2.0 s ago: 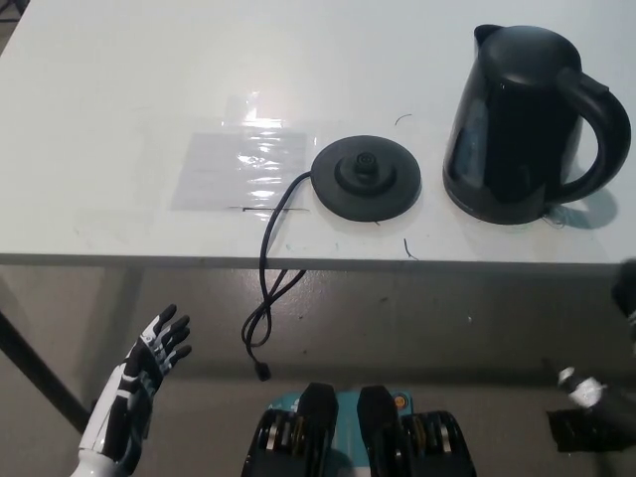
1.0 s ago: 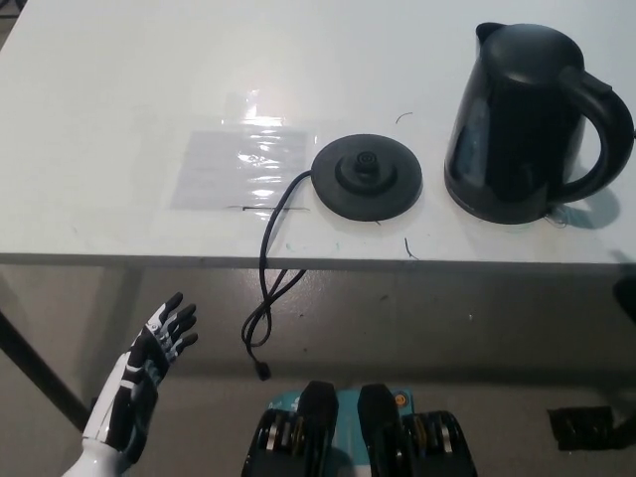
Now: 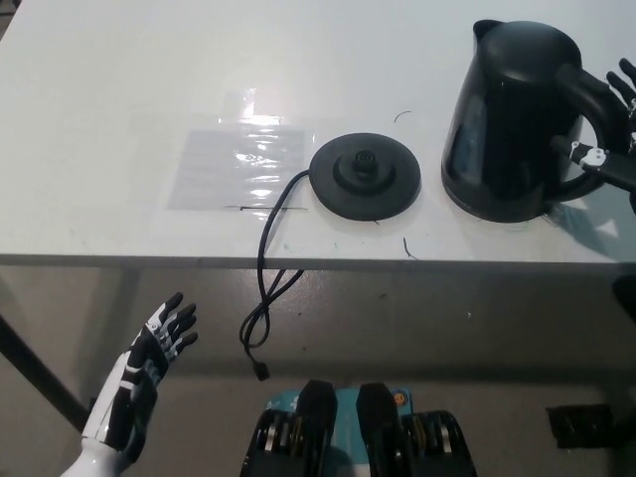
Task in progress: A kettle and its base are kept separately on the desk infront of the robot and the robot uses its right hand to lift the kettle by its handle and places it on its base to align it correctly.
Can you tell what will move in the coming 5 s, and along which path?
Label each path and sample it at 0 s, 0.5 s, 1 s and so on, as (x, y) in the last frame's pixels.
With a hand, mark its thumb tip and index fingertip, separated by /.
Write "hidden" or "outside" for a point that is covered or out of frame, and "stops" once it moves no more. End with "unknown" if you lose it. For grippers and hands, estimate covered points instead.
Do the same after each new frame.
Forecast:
black electric kettle: (526, 126) (526, 126) (522, 125) (525, 141) (516, 140) (490, 99) (432, 56) (397, 87) (381, 96) stops
right robot hand: (555, 142)/(622, 61) (548, 156)/(597, 103) (585, 121)/(590, 108) (605, 121)/(610, 111) (599, 122)/(604, 110) (579, 84)/(586, 72) (520, 29)/(527, 18) (476, 56)/(485, 46) (455, 66)/(464, 55) stops

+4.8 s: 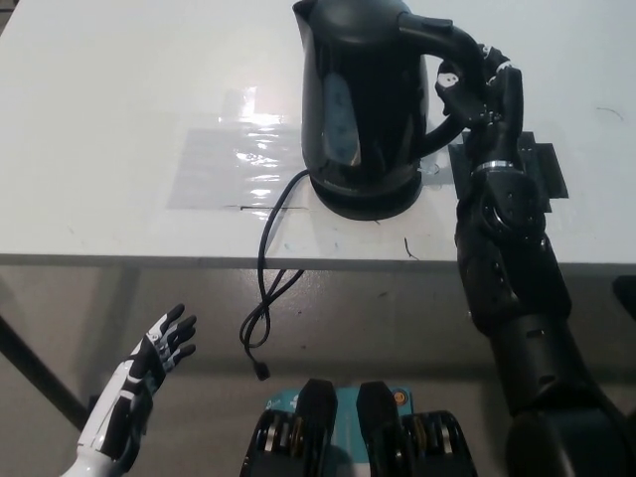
black electric kettle: (374, 93) (384, 99) (399, 104) (398, 104) (381, 104) (376, 103) (367, 106) (361, 110) (366, 110) (375, 108) (379, 112)
left robot hand: (182, 306)/(195, 317) (182, 302)/(194, 314) (182, 298)/(195, 310) (182, 297)/(195, 309) (182, 296)/(195, 307) (182, 290)/(195, 301) (182, 286)/(195, 297) stops
right robot hand: (446, 64)/(455, 54) (456, 72)/(466, 60) (476, 80)/(486, 67) (475, 84)/(485, 72) (458, 84)/(468, 72) (454, 80)/(463, 68) (431, 84)/(457, 40) (411, 89)/(450, 28) (418, 94)/(447, 57) (439, 80)/(470, 17) (501, 54)/(535, 0)

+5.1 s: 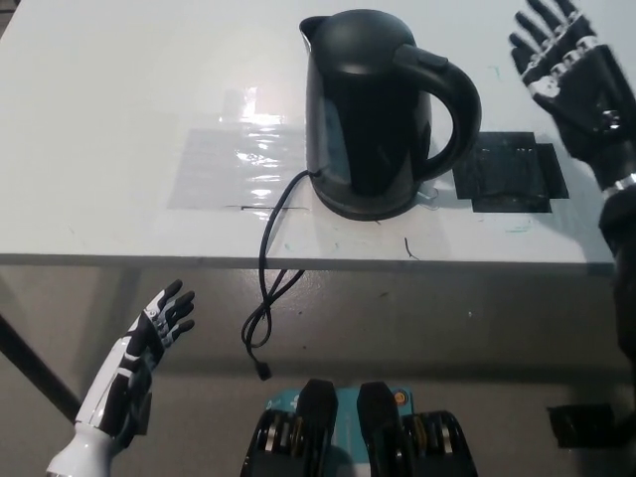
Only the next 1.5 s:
left robot hand: (180, 281)/(193, 293) (181, 283)/(193, 295) (167, 284)/(181, 295) (162, 299)/(177, 310)
right robot hand: (514, 51)/(549, 0) (548, 180)/(618, 38) (550, 345)/(626, 217) (509, 407)/(572, 301)

